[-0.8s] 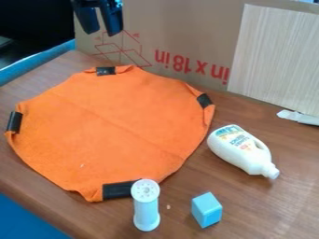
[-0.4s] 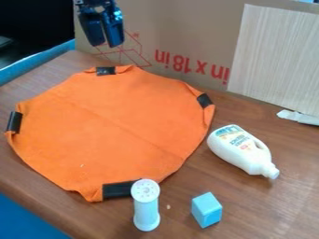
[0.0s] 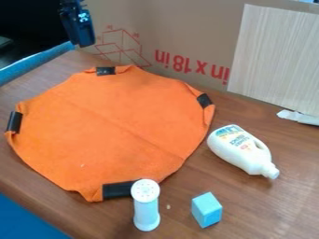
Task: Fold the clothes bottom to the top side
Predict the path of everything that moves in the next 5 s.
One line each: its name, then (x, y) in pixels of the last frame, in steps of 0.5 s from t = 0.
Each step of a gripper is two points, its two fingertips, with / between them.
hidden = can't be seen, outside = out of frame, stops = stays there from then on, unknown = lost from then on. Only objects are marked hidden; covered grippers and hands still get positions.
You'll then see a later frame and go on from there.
orange cloth: (110, 128) (110, 128) (110, 128) (110, 128) (110, 128) (110, 128) (110, 125) (110, 122) (110, 118) (109, 116) (108, 126)
black robot gripper: (79, 43)/(88, 46) (73, 53)/(78, 58) (84, 51)/(89, 56) (103, 58)/(108, 63) (104, 62)/(109, 68) (104, 67)/(109, 72) (106, 69)/(110, 74) (106, 69)/(111, 73) (103, 66)/(108, 68) (95, 62)/(99, 64) (92, 90)/(99, 92)

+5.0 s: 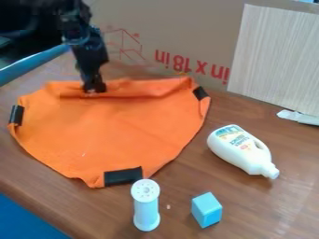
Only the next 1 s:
black robot gripper: (92, 90)/(99, 92) (88, 95)/(95, 98) (83, 100)/(91, 103)

